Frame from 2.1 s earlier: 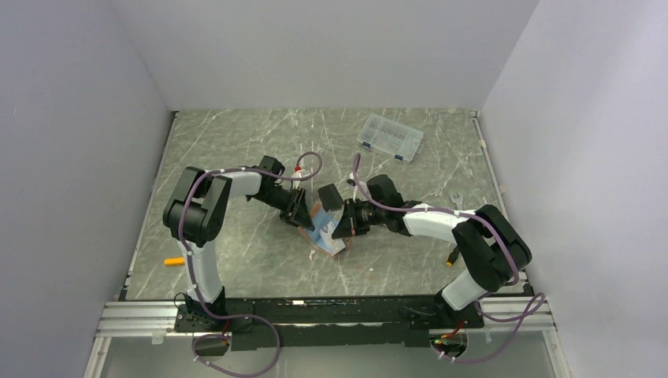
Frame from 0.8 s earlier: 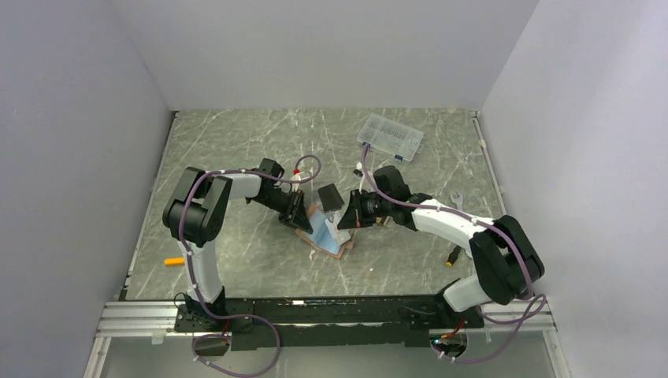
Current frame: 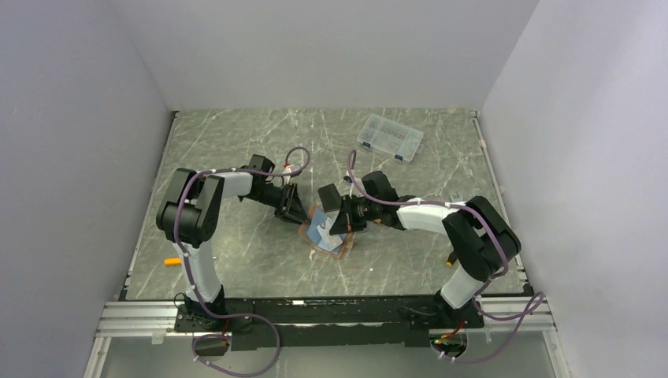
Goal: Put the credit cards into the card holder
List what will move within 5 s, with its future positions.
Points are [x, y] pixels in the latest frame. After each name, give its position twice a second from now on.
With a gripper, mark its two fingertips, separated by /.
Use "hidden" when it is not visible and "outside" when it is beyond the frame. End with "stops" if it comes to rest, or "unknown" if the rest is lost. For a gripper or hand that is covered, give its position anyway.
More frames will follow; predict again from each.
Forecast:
silver credit card: [330, 235] [330, 237] [331, 240] [330, 242] [331, 243] [332, 244] [335, 244] [338, 237] [342, 228] [342, 230] [339, 236]
robot's left gripper: [309, 224]/[311, 222] [308, 225]/[310, 223] [308, 223]/[311, 221] [310, 228]/[315, 225] [309, 228]/[311, 227] [310, 223]/[314, 222] [311, 223]/[312, 222] [314, 226]/[314, 226] [326, 222]/[326, 222] [317, 228]/[318, 227] [314, 228]/[317, 226]
robot's right gripper: [330, 232]/[330, 232] [331, 234]/[331, 234] [332, 236]/[332, 236] [331, 239]/[331, 239] [331, 240]/[331, 240] [333, 241]/[333, 241] [336, 241]/[336, 241] [341, 231]/[341, 231] [346, 216]/[346, 216] [344, 229]/[344, 229] [341, 235]/[341, 235]

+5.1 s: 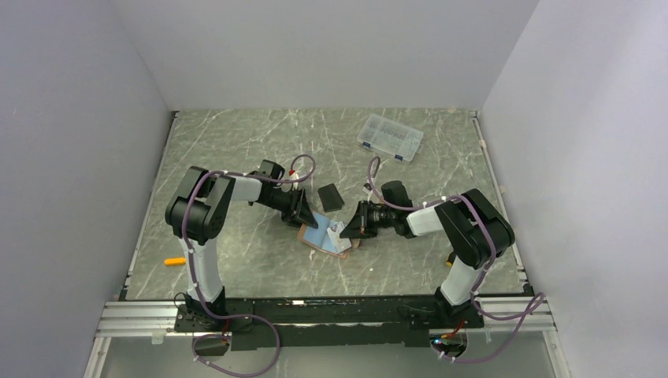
robot's right gripper: [340, 235]/[341, 235] [340, 233]/[340, 233] [339, 233]/[339, 233] [338, 233]/[338, 233] [335, 230]/[336, 230] [334, 228]/[334, 228] [332, 226]/[332, 226] [329, 223]/[330, 223] [333, 228]/[335, 229] stops

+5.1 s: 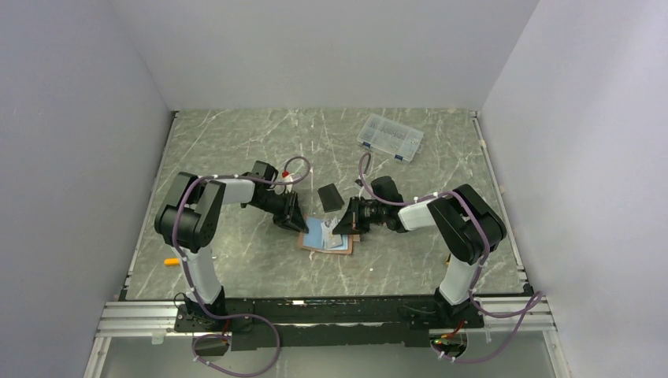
robot's right gripper: [333, 232]/[333, 232] [334, 229]/[334, 230] [333, 229]/[333, 229] [333, 231]/[333, 232] [333, 234]/[333, 234] [333, 235]/[333, 236] [332, 236]/[333, 237] [329, 236]/[330, 236] [326, 237]/[329, 238] stops

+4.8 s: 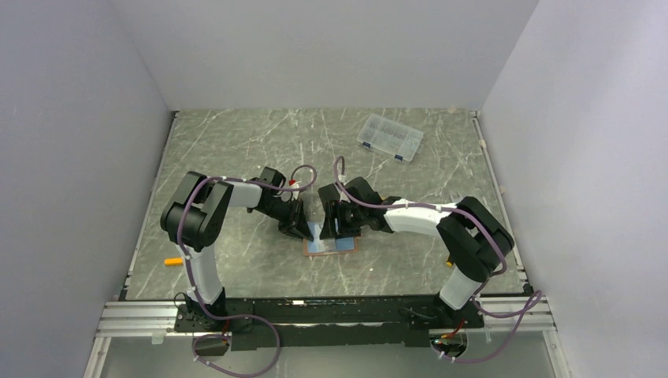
silver credit card: [324, 238] [321, 238] [318, 238] [317, 237] [316, 236] [315, 237] stops
robot's left gripper: [311, 239]/[312, 239] [311, 239]/[313, 238] [311, 238]/[315, 236] [313, 237]/[314, 237] [312, 237]/[314, 236] [308, 230]/[312, 230] [301, 233]/[304, 234] [296, 230]/[301, 231] [295, 228]/[298, 229] [296, 233]/[297, 234] [294, 210]/[299, 214]
robot's right gripper: [322, 237]/[337, 237] [318, 241]/[333, 239] [315, 246]/[330, 241] [313, 245]/[326, 240] [332, 234]/[333, 233] [329, 230]/[330, 229] [328, 234]/[328, 234] [324, 233]/[324, 233] [321, 234]/[321, 234] [319, 236]/[319, 236] [335, 206]/[344, 206]

